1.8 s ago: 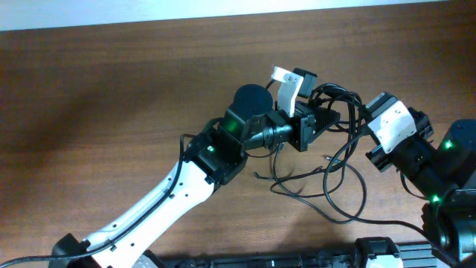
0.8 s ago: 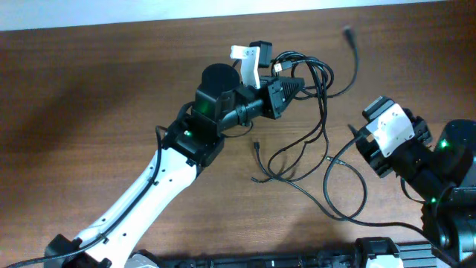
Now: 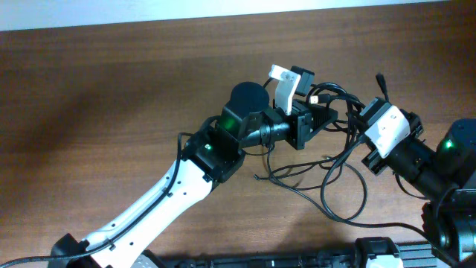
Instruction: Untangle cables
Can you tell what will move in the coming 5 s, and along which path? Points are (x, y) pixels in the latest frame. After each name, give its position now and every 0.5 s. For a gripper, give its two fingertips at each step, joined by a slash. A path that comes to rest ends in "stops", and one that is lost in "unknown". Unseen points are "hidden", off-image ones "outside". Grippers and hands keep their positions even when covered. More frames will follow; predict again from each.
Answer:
black cable with large plug: (329, 155) (332, 156) (327, 153) (327, 151) (326, 148) (323, 143) (320, 139) (324, 145) (327, 152) (327, 152) (319, 142)
black cable with gold plugs: (316, 134) (321, 138) (317, 133) (316, 132) (312, 128) (305, 119) (305, 113) (312, 121) (315, 129) (316, 129) (304, 119)
black cable with silver USB plug: (311, 136) (317, 140) (313, 136) (313, 135) (309, 132) (302, 124) (299, 119) (308, 125) (312, 132) (311, 132) (299, 124)
robot's left gripper: (335, 114)/(335, 115) (341, 118)/(341, 118) (327, 107)/(328, 107) (332, 111)/(332, 111) (332, 109)/(332, 109) (309, 86)/(310, 86) (304, 83)/(304, 83) (320, 96)/(320, 96) (330, 109)/(331, 110) (332, 112)/(332, 112) (309, 90)/(309, 90)
robot's right gripper: (349, 113)/(349, 112) (348, 114)/(348, 114) (341, 126)/(357, 109) (349, 115)/(374, 93) (356, 106)/(356, 106) (355, 119)/(355, 119) (343, 132)/(385, 101) (323, 141)/(356, 98) (344, 115)/(362, 97) (354, 104)/(354, 104) (352, 111)/(352, 111)

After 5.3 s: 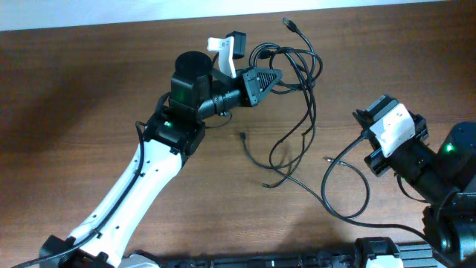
black cable with large plug: (309, 128) (316, 135) (318, 137) (312, 127) (313, 121) (313, 120) (310, 128) (322, 147) (324, 155) (324, 155) (322, 146)
black cable with gold plugs: (289, 106) (303, 116) (305, 119) (293, 109) (294, 93) (294, 91) (287, 102) (306, 129) (303, 140) stops
black cable with silver USB plug: (283, 115) (297, 122) (298, 124) (286, 116) (287, 101) (288, 100) (284, 112) (299, 132) (297, 139) stops
robot's left gripper: (280, 74)/(280, 74) (302, 92)/(302, 92) (318, 107)/(318, 107) (282, 79)/(282, 79) (284, 67)/(284, 67) (286, 65)/(286, 65) (211, 62)/(228, 65) (172, 90)/(209, 99) (171, 99)/(208, 109) stops
robot's right gripper: (356, 113)/(356, 113) (336, 130)/(370, 99) (349, 117)/(349, 117) (361, 121)/(384, 110) (331, 135)/(366, 108) (299, 104)/(305, 92) (313, 106)/(313, 106) (329, 91)/(340, 81) (324, 112)/(358, 92) (307, 124)/(333, 114) (291, 121)/(301, 120)

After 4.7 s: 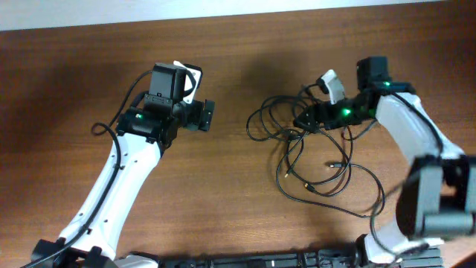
black cable with large plug: (324, 155) (320, 140) (316, 125) (373, 82) (424, 105) (448, 135) (458, 148) (443, 163) (443, 173) stops
robot's right gripper: (295, 122)/(315, 117) (290, 120)/(290, 120) (305, 75)/(305, 74) (455, 26)/(455, 26) outside outside outside outside outside outside (357, 95)/(384, 92)

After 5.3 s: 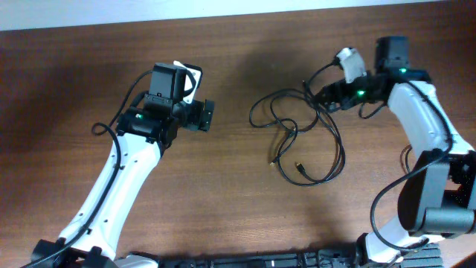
black cable with gold plugs: (302, 136) (302, 136) (298, 138) (296, 98) (315, 54) (320, 56) (315, 49) (303, 117) (300, 130) stops
black cable with silver USB plug: (297, 134) (297, 134) (296, 135) (298, 109) (307, 85) (315, 91) (307, 63) (290, 131) (286, 144) stops
robot's left gripper: (171, 99)/(208, 109) (171, 99)/(208, 109) (171, 99)/(208, 109) (171, 99)/(208, 109) (171, 99)/(208, 109) (171, 99)/(208, 109) (185, 86)/(220, 97) (234, 83)/(258, 101) (198, 101)/(231, 108) (172, 105)/(210, 110) (172, 105)/(209, 110)
robot's right gripper: (315, 98)/(338, 86) (300, 113)/(320, 100) (307, 114)/(307, 114) (302, 77)/(302, 76) outside outside outside outside (341, 45)/(369, 31) (319, 77)/(342, 67) (304, 89)/(323, 82)

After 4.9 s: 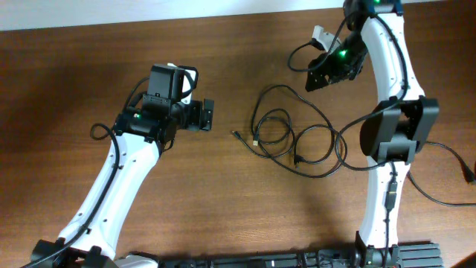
black cable with gold plugs: (300, 130) (300, 130) (297, 119) (350, 37) (338, 81) (352, 76) (346, 70) (358, 66) (409, 70) (443, 82) (437, 95)
black cable with silver USB plug: (286, 144) (286, 144) (284, 141) (337, 46) (324, 150) (337, 124) (295, 157) (259, 190) stops
robot's left gripper: (172, 105)/(209, 110) (172, 105)/(209, 110) (172, 105)/(209, 110) (172, 105)/(209, 110) (172, 105)/(209, 110) (222, 90)/(250, 101) (252, 92)/(266, 102) (252, 100)/(266, 107) (229, 104)/(254, 107) (211, 105)/(241, 106) (211, 105)/(240, 106)
robot's right gripper: (307, 89)/(327, 82) (282, 96)/(294, 89) (297, 75)/(297, 75) outside outside outside outside outside outside outside outside

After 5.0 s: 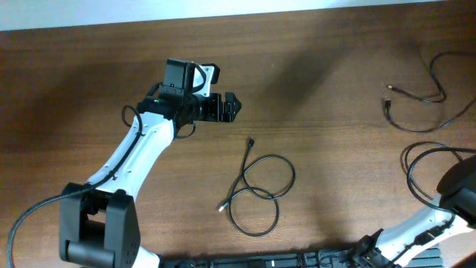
black cable with silver USB plug: (259, 190) (259, 190) (259, 190) (259, 190) (259, 190) (259, 190) (259, 190) (256, 194) (253, 194) (307, 140) (364, 82)
robot's left gripper: (211, 105)/(240, 106) (210, 105)/(240, 106) (210, 105)/(240, 106) (210, 105)/(240, 106) (210, 105)/(240, 106) (177, 118)/(212, 118) (165, 116)/(200, 116) stops
robot's right gripper: outside (454, 60)/outside (393, 72)/(421, 82) (321, 103)/(343, 94) (292, 135)/(311, 122) (271, 174)/(291, 148) (259, 204)/(272, 174) (256, 211)/(263, 191) (258, 195)/(258, 195) (302, 101)/(302, 101) (406, 35)/(406, 35)

